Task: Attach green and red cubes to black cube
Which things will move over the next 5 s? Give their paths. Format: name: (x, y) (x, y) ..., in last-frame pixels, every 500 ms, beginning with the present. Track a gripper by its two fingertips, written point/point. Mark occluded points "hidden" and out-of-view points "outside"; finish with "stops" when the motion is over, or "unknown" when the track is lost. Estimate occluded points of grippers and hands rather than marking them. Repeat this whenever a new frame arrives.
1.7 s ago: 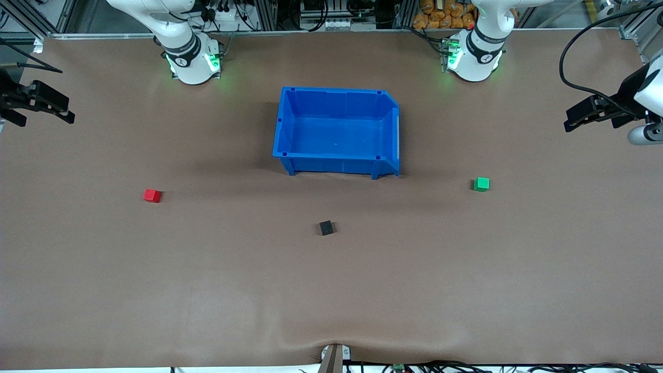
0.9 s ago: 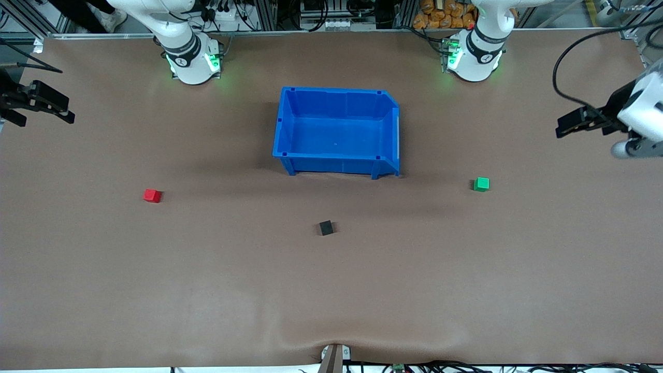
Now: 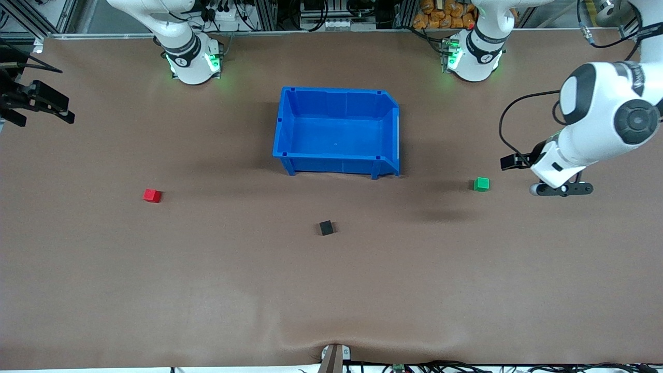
red cube: (152, 196) (152, 196) (152, 196) (152, 196) (152, 196) (152, 196) (153, 196) (183, 203) (212, 210) (241, 216) (270, 223)
green cube: (482, 183) (482, 183) (482, 183) (482, 183) (482, 183) hidden hidden hidden hidden (467, 215) (445, 219)
robot's left gripper: (506, 170)/(538, 168) (490, 178)/(519, 177) (480, 185)/(508, 186) (475, 185)/(502, 187) (469, 187)/(495, 190) (470, 189)/(492, 192) (475, 190)/(486, 192) (478, 206)/(489, 204) (489, 217)/(499, 210) (475, 223)/(479, 212) (441, 230)/(441, 218)
robot's right gripper: (27, 123)/(71, 120) (26, 123)/(71, 119) (18, 122)/(63, 118) (42, 180)/(77, 179) (72, 204)/(98, 202) (124, 195)/(146, 200) (145, 190)/(159, 195) (145, 191)/(155, 195) (195, 195)/(203, 204) (262, 219)/(265, 231) (299, 223)/(301, 234)

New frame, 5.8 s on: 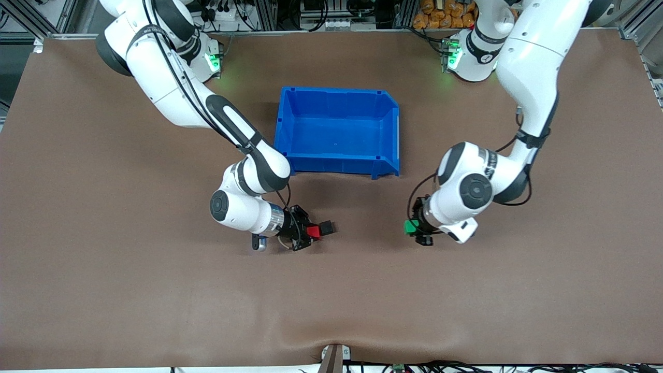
green cube: (411, 226) (393, 228) (375, 230) (356, 229) (347, 229) (343, 231) (341, 232) stops
robot's left gripper: (415, 233)/(414, 221) (409, 234)/(407, 222) (380, 236)/(379, 225) (359, 234)/(358, 223) (351, 235)/(351, 224) (347, 236)/(347, 225) (344, 240)/(344, 229) (342, 240)/(342, 229) (340, 240)/(341, 229) (340, 245)/(341, 226) (343, 249)/(347, 223)
robot's right gripper: (315, 227)/(316, 238) (306, 223)/(308, 249) (228, 224)/(237, 254) (139, 214)/(154, 242) (72, 174)/(101, 195) (32, 124)/(70, 141) (2, 106)/(46, 112) (4, 95)/(51, 98) (12, 89)/(57, 93) (16, 98)/(60, 99) (17, 98)/(62, 99)

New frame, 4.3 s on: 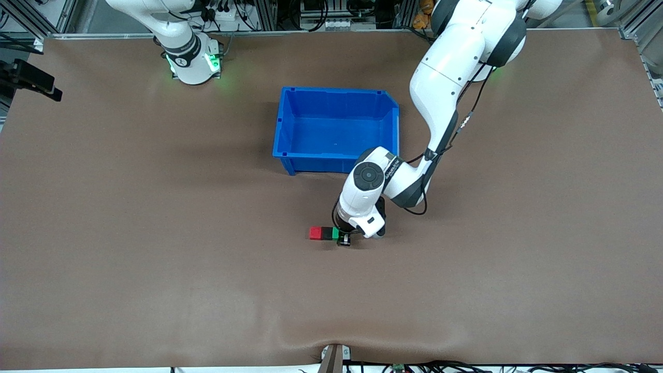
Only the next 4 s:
robot's left gripper: (340, 241)/(341, 228) (340, 248)/(343, 223) (375, 259)/(380, 229) (472, 245)/(484, 215) (522, 193)/(547, 171) (545, 156)/(584, 148) (560, 127)/(605, 128) (566, 125)/(612, 128) (570, 127)/(616, 130)
robot's right gripper: (15, 94)/(59, 97) (16, 98)/(60, 99) (22, 98)/(65, 99) (28, 98)/(71, 98) (30, 97)/(73, 97) (32, 97)/(75, 96) stops

